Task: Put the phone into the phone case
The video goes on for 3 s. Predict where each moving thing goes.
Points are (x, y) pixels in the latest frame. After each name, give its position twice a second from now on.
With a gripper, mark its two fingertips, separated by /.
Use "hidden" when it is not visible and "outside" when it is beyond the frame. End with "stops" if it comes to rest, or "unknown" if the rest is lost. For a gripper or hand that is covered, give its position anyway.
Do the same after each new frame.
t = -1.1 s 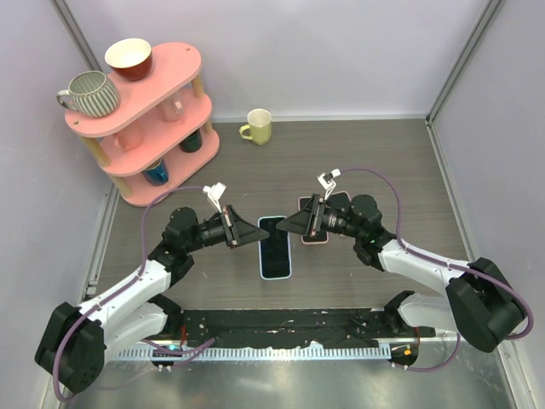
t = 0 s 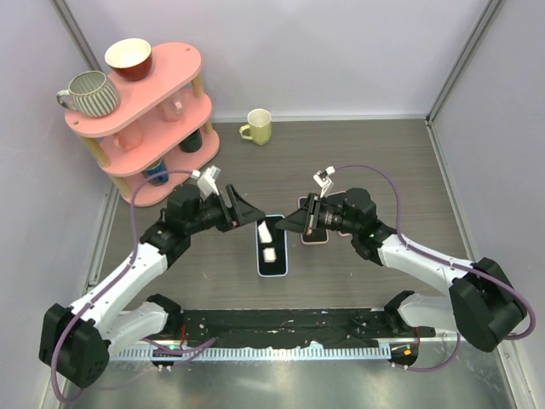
phone in light blue case: (272, 245) (266, 232) (272, 225) (276, 225) stops
robot's left gripper: (251, 218)/(264, 213) (211, 219)/(237, 217) (204, 222)/(231, 221) (204, 224)/(231, 223) (204, 224)/(231, 223) (206, 223)/(231, 225) (206, 219)/(230, 223)
robot's right gripper: (278, 224)/(279, 224) (270, 213)/(272, 214) (276, 208)/(278, 209) (279, 208)/(283, 210) (284, 201)/(299, 207) (303, 185)/(324, 185) (348, 205)/(375, 207)

